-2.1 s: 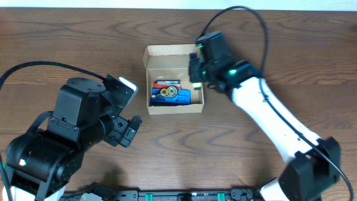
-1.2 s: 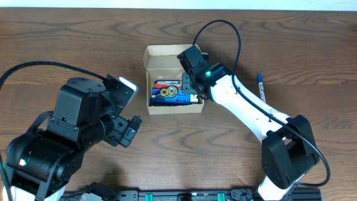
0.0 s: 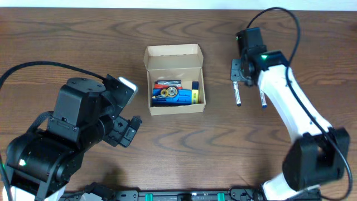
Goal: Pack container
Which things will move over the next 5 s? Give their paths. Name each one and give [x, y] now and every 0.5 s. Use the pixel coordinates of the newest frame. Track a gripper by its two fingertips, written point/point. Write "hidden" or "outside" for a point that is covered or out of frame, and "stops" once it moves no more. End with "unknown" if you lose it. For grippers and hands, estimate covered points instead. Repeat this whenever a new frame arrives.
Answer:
white marker with black cap: [236, 89] [236, 89] [236, 89] [236, 89] [228, 67] hidden hidden hidden hidden hidden hidden
robot's right gripper: [235, 73]/[251, 74] [233, 80]/[246, 80] [231, 84]/[243, 84] [236, 86]/[236, 86] [231, 66]/[231, 66] [175, 79]/[175, 79] [170, 98]/[170, 97] [170, 104]/[170, 91] [186, 68]/[196, 54] [255, 65]/[286, 62] [257, 86]/[284, 87]

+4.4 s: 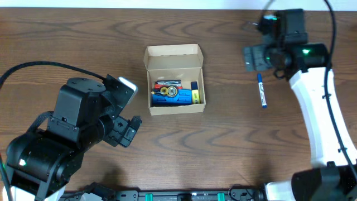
white marker with blue cap: [262, 90] [262, 90] [262, 90] [260, 90] [259, 90] [249, 89] [200, 64] [189, 95] stops
robot's right gripper: [248, 58]/[279, 53] [259, 84]/[286, 86] [251, 91]/[275, 92] [251, 89]/[272, 89] [255, 90]/[261, 90] [249, 86]/[249, 86] [197, 66]/[198, 65] [178, 96]/[178, 95] [176, 103]/[176, 87] [176, 71]/[176, 71] [216, 55]/[216, 55]

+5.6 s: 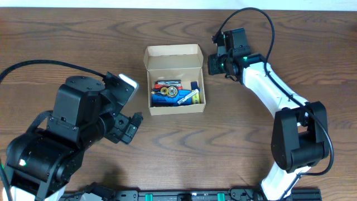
cardboard box with hinged lid: [175, 79] [175, 79] [174, 79] [174, 79] [174, 79] [174, 78] [175, 75] [176, 71] [177, 71] [178, 73] [177, 85]
robot's left gripper: [109, 93]/[139, 114] [106, 67]/[138, 83] [109, 58]/[135, 63] [123, 68]/[132, 67] [139, 68]/[140, 68] [148, 63]/[148, 63] [151, 61]/[151, 61] [152, 51]/[152, 51] [154, 45]/[154, 44] [153, 38]/[153, 38] [150, 58]/[150, 58]
robot's right gripper: [211, 62]/[211, 62] [204, 62]/[204, 62] [204, 63]/[204, 63] [215, 59]/[215, 59] [207, 61]/[207, 61] [201, 62]/[201, 62] [200, 60]/[200, 60] [202, 49]/[202, 49] [198, 45]/[198, 45] [203, 40]/[203, 40] [200, 60]/[200, 60]

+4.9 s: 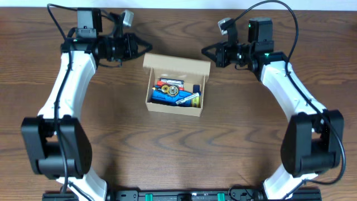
cardboard box with hinged lid: [177, 84] [175, 88] [175, 91] [175, 91] [175, 92] [175, 92] [173, 91] stops
robot's left gripper: [151, 49]/[151, 49] [148, 85]/[148, 85] [147, 96]/[148, 96] [148, 97]/[148, 97] [141, 91]/[141, 91] [135, 99]/[136, 99] [136, 101]/[137, 101] [135, 104]/[135, 104] [134, 124]/[135, 124] [121, 118]/[148, 129] [121, 118]/[148, 129]
robot's right gripper: [202, 53]/[202, 53] [193, 86]/[193, 86] [195, 97]/[195, 97] [198, 102]/[198, 102] [217, 83]/[217, 83] [212, 83]/[212, 83] [203, 76]/[203, 76] [206, 76]/[206, 76] [222, 95]/[222, 95] [208, 115]/[236, 105] [208, 115]/[236, 105]

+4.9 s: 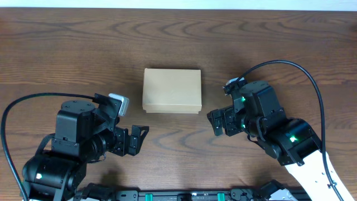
robot's left gripper: [121, 118]/[148, 129] [119, 123]/[146, 133] [88, 116]/[119, 118] [95, 130]/[122, 129] [98, 132]/[124, 130] stops
robot's right gripper: [208, 115]/[236, 105] [208, 115]/[236, 105] [208, 115]/[236, 105] [208, 115]/[236, 105] [208, 115]/[236, 105] [208, 115]/[236, 105] [209, 115]/[237, 105] [217, 122]/[244, 108] [217, 134]/[243, 119] stops

